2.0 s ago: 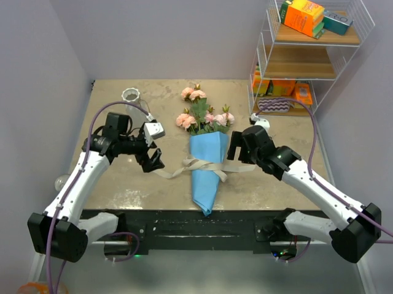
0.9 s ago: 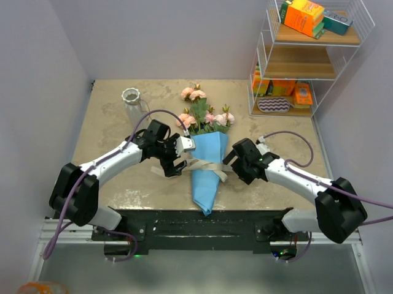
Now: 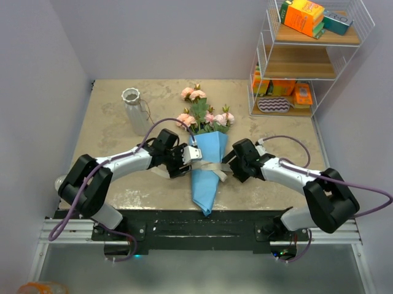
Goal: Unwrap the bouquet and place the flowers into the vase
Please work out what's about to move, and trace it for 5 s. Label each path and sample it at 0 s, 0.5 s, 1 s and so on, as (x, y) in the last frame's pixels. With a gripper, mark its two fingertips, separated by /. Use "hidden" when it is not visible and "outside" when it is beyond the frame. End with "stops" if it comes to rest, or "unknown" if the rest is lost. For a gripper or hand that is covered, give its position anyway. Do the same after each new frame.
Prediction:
robot's left gripper: (182, 161)/(184, 174) (181, 168)/(181, 168) (181, 161)/(181, 161) (180, 161)/(180, 161) (181, 160)/(181, 160) (179, 158)/(179, 158) (178, 158)/(178, 158) (176, 158)/(176, 158) stops
robot's right gripper: (223, 162)/(233, 175) (226, 169)/(226, 169) (238, 158)/(238, 158) (239, 170)/(251, 178) (226, 174)/(239, 176) (221, 172)/(234, 170) (214, 167)/(222, 164) (219, 165)/(219, 165) (229, 166)/(241, 170) (227, 160)/(239, 166) (226, 156)/(232, 160)

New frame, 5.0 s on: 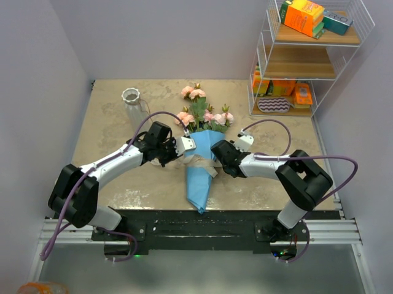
robot's left gripper: (174, 159)/(174, 159) (174, 159)/(174, 159) (174, 158)/(174, 158) (174, 157)/(174, 157) (174, 158)/(174, 158) (173, 159)/(173, 159) (173, 159)/(173, 159) (173, 159)/(173, 159) (174, 159)/(174, 159) (174, 158)/(174, 158) (168, 152)/(168, 152)
robot's right gripper: (226, 157)/(232, 159) (229, 161)/(229, 161) (225, 168)/(234, 173) (217, 167)/(226, 175) (214, 165)/(220, 174) (216, 164)/(216, 165) (226, 155)/(226, 155) (218, 156)/(224, 161) (207, 159)/(212, 163) (210, 160)/(210, 160) (226, 146)/(226, 146)

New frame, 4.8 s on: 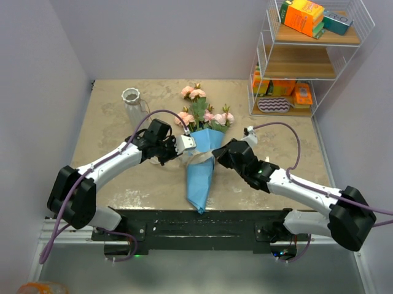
blue wrapping paper: (202, 165) (202, 165) (201, 164) (200, 162) (199, 160) (199, 159) (203, 159) (208, 160) stops
robot's left gripper: (174, 158)/(174, 158) (137, 133)/(137, 133) (109, 133)/(121, 144) (129, 129)/(140, 145) (119, 129)/(133, 141) (111, 133)/(126, 144) (111, 133)/(126, 143) stops
robot's right gripper: (214, 152)/(214, 152) (253, 140)/(253, 140) (271, 137)/(283, 148) (237, 123)/(260, 129) (172, 176)/(192, 162) (170, 188)/(179, 175) (184, 177)/(192, 168) (185, 158)/(202, 154) (211, 124)/(238, 123) (173, 146)/(189, 134) (193, 141)/(209, 131)

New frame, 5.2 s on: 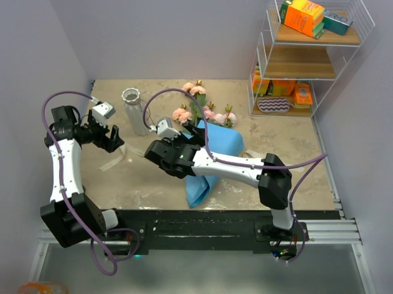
blue wrapping paper: (210, 159) (211, 159) (215, 163) (220, 166) (224, 170) stops
robot's right gripper: (189, 139)/(205, 129) (194, 145)/(207, 135) (217, 135)/(239, 132) (233, 122)/(258, 123) (231, 142)/(253, 142) (238, 147)/(258, 150) (237, 146)/(241, 147) (235, 147)/(248, 148) (235, 148)/(252, 149) (233, 155)/(242, 155) (231, 153)/(231, 153)

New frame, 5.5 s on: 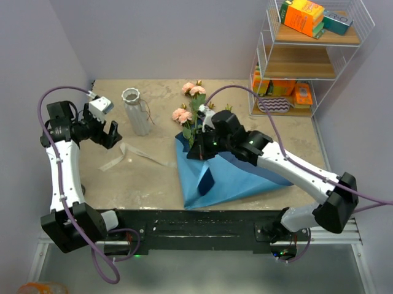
blue wrapping paper: (222, 173) (212, 175) (204, 175) (202, 175) (201, 174) (200, 174) (200, 174) (200, 174) (200, 176) (200, 179) (200, 184)
robot's left gripper: (105, 125)/(121, 136) (86, 104)/(109, 110) (79, 100)/(103, 104) (78, 100)/(103, 104) (82, 102)/(105, 108) (85, 107)/(107, 114) stops
robot's right gripper: (188, 156)/(188, 156) (145, 169)/(149, 167) (125, 175)/(143, 166) (151, 123)/(169, 116) (202, 132)/(218, 132) (200, 144)/(212, 143) (205, 151)/(209, 151) (206, 139)/(206, 138) (206, 164)/(206, 164) (223, 191)/(223, 188) (227, 169)/(232, 160)

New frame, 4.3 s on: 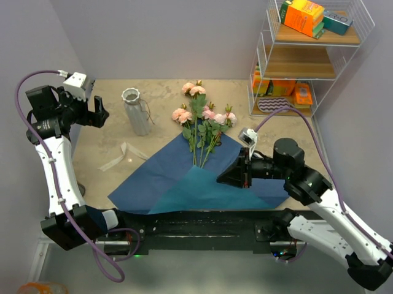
blue wrapping paper: (200, 178) (200, 182) (201, 190) (201, 200) (201, 203) stops
long peach rose stem: (195, 129) (195, 129) (195, 129) (195, 129) (193, 128) (190, 126) (181, 83) (167, 36) (153, 13) (141, 20) (125, 41)
robot's left gripper: (86, 107)/(108, 113) (86, 107)/(108, 113) (91, 110)/(112, 116) (96, 116)/(114, 121) (96, 115)/(115, 121) (96, 115)/(115, 122) (97, 117)/(116, 124) (95, 110)/(114, 116) (90, 111)/(110, 115) (92, 114)/(110, 118) (92, 115)/(111, 120)
robot's right gripper: (216, 179)/(217, 178) (232, 201)/(234, 192) (197, 119)/(206, 117) (193, 129)/(198, 128) (195, 134)/(199, 133) (196, 135)/(196, 135) (196, 112)/(196, 112) (166, 52)/(166, 52) (144, 24)/(144, 24) (140, 32)/(140, 32) (124, 62)/(124, 62)

